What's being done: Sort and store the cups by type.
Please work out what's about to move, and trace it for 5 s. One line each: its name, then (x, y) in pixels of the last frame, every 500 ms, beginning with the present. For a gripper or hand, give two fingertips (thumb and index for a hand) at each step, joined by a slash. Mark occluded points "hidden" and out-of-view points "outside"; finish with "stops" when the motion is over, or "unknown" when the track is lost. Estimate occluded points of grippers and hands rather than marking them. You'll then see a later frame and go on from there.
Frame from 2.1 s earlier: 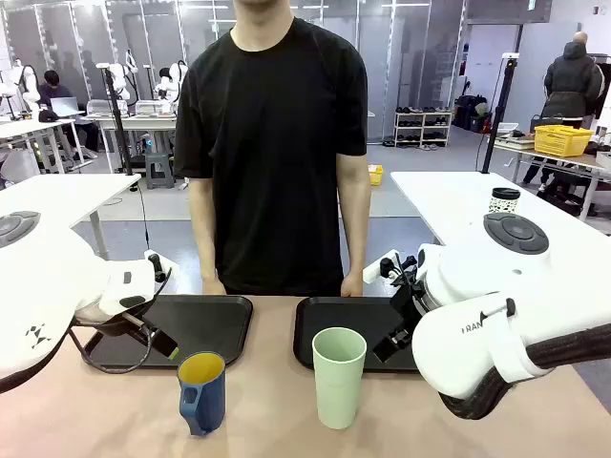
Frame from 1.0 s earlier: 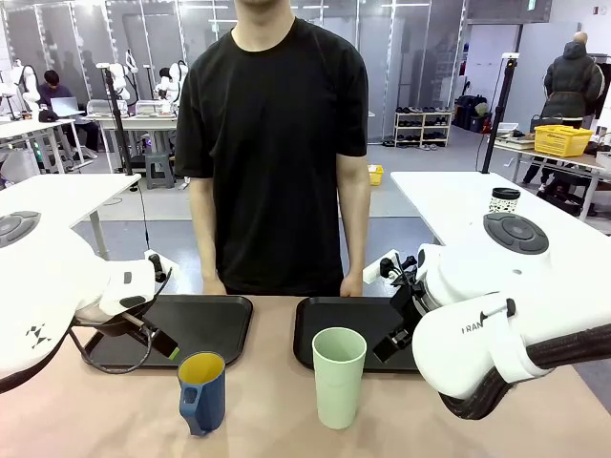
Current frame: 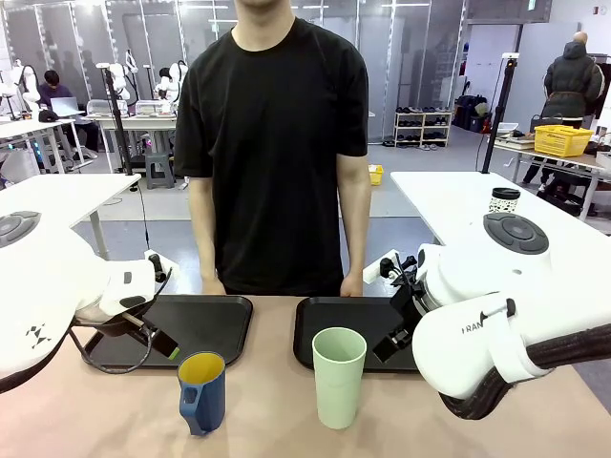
hand on the left: (226, 303)/(220, 317) (225, 303)/(218, 317) (225, 303)/(218, 317) (225, 303)/(218, 317) (224, 304)/(216, 317) (222, 304)/(215, 318) (221, 304)/(213, 318) (219, 304)/(212, 317) (217, 303)/(210, 317) (207, 302)/(199, 316) (201, 301)/(193, 315)
hand on the right: (342, 301)/(350, 314) (342, 301)/(350, 314) (342, 301)/(350, 314) (342, 301)/(350, 314) (340, 301)/(349, 314) (339, 301)/(347, 315) (332, 273)/(340, 281) (317, 201)/(328, 196) (318, 141)/(336, 140) (304, 254)/(332, 287) (300, 253)/(325, 286)
robot's left gripper: (173, 353)/(143, 332) (172, 342)/(142, 320) (204, 284)/(170, 261) (215, 294)/(181, 269) (158, 273)/(121, 257) (116, 294)/(76, 286) stops
robot's right gripper: (412, 332)/(380, 356) (417, 319)/(384, 343) (431, 242)/(396, 273) (436, 244)/(399, 274) (481, 249)/(443, 274) (486, 273)/(451, 291) (481, 269)/(445, 285) stops

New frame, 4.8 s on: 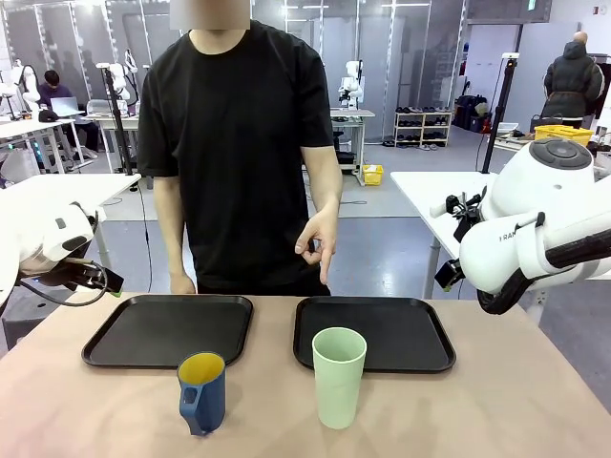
hand on the left: (197, 301)/(189, 315) (207, 302)/(200, 316) (218, 304)/(211, 317) (223, 304)/(215, 318) stops
hand on the right: (298, 251)/(324, 283) (302, 256)/(326, 290) (307, 261)/(328, 297) (307, 265)/(326, 301) (305, 266)/(323, 302) (304, 266)/(322, 302) (305, 264)/(323, 299) stops
robot's right gripper: (480, 271)/(445, 287) (480, 271)/(445, 287) (465, 264)/(442, 293) (457, 254)/(454, 293) (471, 271)/(479, 308) (465, 268)/(471, 305) (452, 311)/(469, 348) (436, 357)/(454, 397) (405, 339)/(417, 380) (397, 316)/(414, 351) (395, 326)/(412, 359)

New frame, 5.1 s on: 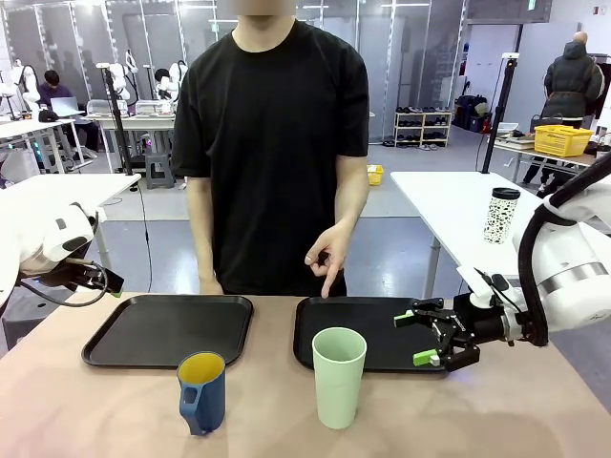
light green cup: (338, 377) (338, 377) (338, 377) (338, 377) (338, 377) (338, 377) (338, 377) (338, 377) (338, 378) (339, 376) (342, 363)
hand on the right: (307, 262)/(325, 298) (307, 263)/(323, 298) (306, 263)/(323, 298) (306, 263)/(323, 298) (306, 262)/(323, 297) (305, 262)/(323, 297) (307, 263)/(324, 297) (307, 263)/(321, 294) (306, 263)/(309, 281) (309, 268)/(305, 276) (334, 291)/(338, 303)
robot's right gripper: (395, 326)/(413, 359) (397, 325)/(414, 359) (389, 329)/(407, 363) (361, 341)/(381, 376) (345, 353)/(366, 388) (337, 358)/(358, 393) (330, 361)/(352, 395) (323, 363)/(346, 398) (317, 371)/(338, 400) (317, 375)/(335, 398) (319, 354)/(341, 385)

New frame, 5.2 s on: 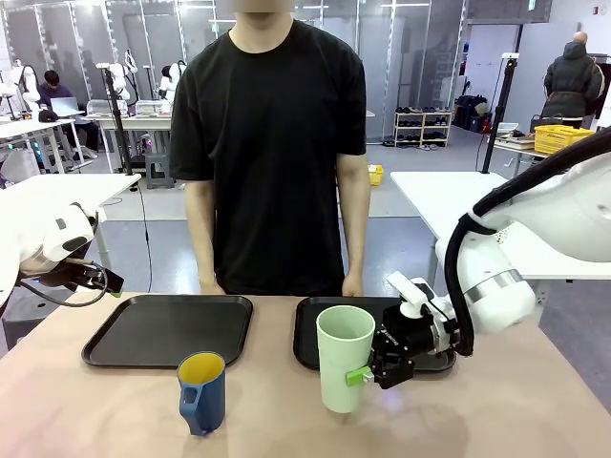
light green cup: (344, 358) (344, 357) (344, 358) (344, 358) (344, 358) (344, 358) (344, 358) (337, 348) (293, 300) (224, 264) (196, 267)
hand on the left: (227, 304)/(219, 318) (227, 304)/(219, 317) (229, 298)/(220, 312) (226, 283)/(212, 302) (217, 264)/(198, 291) (210, 248)/(188, 283) (215, 250)/(193, 284) (229, 250)/(206, 284) stops
hand on the right: (344, 301)/(351, 314) (331, 299)/(338, 313) (330, 299)/(338, 312) (330, 297)/(337, 308) (330, 294)/(338, 302) (329, 291)/(337, 297) (327, 292)/(335, 299) (337, 295)/(345, 304) (342, 296)/(350, 308) (338, 298)/(347, 309) (338, 299)/(346, 311)
robot's right gripper: (323, 348)/(344, 379) (324, 349)/(345, 379) (324, 349)/(345, 380) (324, 349)/(345, 380) (324, 349)/(345, 380) (324, 349)/(345, 380) (324, 349)/(345, 380) (322, 346)/(343, 376) (276, 289)/(289, 311) (214, 258)/(219, 275) (184, 263)/(185, 279)

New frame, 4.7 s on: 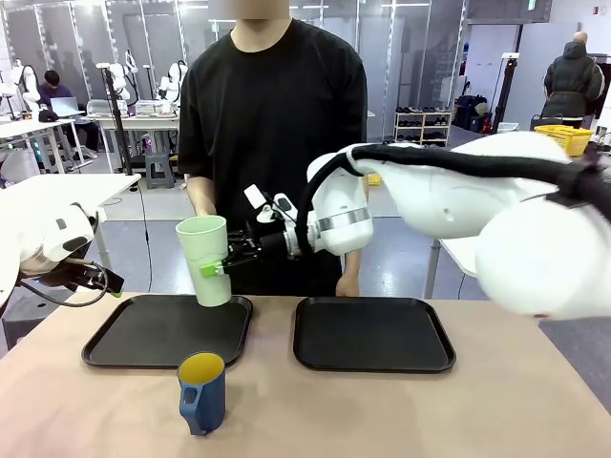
light green cup: (207, 260) (189, 272) (187, 286) (191, 298) (193, 305) stops
hand on the left: (231, 252)/(207, 285) (230, 250)/(209, 285) (234, 253)/(211, 285) (236, 254)/(212, 286) (236, 261)/(215, 290) (234, 275)/(219, 299) (232, 290)/(223, 308) (230, 299)/(225, 313) stops
robot's right gripper: (197, 255)/(201, 271) (182, 266)/(180, 283) (181, 280)/(177, 298) (185, 296)/(180, 315) (189, 297)/(182, 318) (190, 299)/(183, 321) (198, 299)/(191, 319) (213, 302)/(206, 321) (237, 307)/(230, 326) stops

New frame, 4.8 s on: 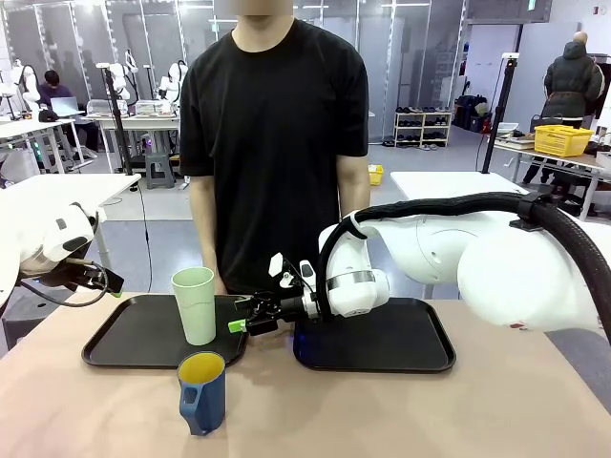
hand on the left: (229, 301)/(222, 314) (230, 301)/(223, 314) (230, 301)/(223, 314) (227, 270)/(216, 278) (214, 177)/(186, 176) (228, 276)/(195, 322) (225, 280)/(193, 326) (224, 282)/(190, 328) (227, 286)/(193, 331) stops
hand on the right: (341, 300)/(348, 311) (340, 300)/(348, 311) (340, 300)/(348, 311) (339, 300)/(348, 311) (339, 299)/(348, 310) (335, 294)/(344, 302) (330, 291)/(338, 297) (333, 293)/(342, 299) (339, 297)/(348, 307) (341, 299)/(349, 309) (342, 300)/(350, 311)
robot's left gripper: (119, 293)/(79, 285) (119, 293)/(79, 285) (119, 293)/(79, 285) (119, 293)/(79, 285) (119, 293)/(79, 285) (119, 293)/(79, 285) (119, 293)/(79, 285) (119, 314)/(88, 296) (62, 379)/(66, 345) (53, 383)/(65, 347) (59, 388)/(72, 352)
robot's right gripper: (235, 308)/(229, 327) (235, 308)/(229, 327) (300, 301)/(286, 322) (390, 314)/(377, 341) (439, 309)/(437, 339) (443, 312)/(445, 340) stops

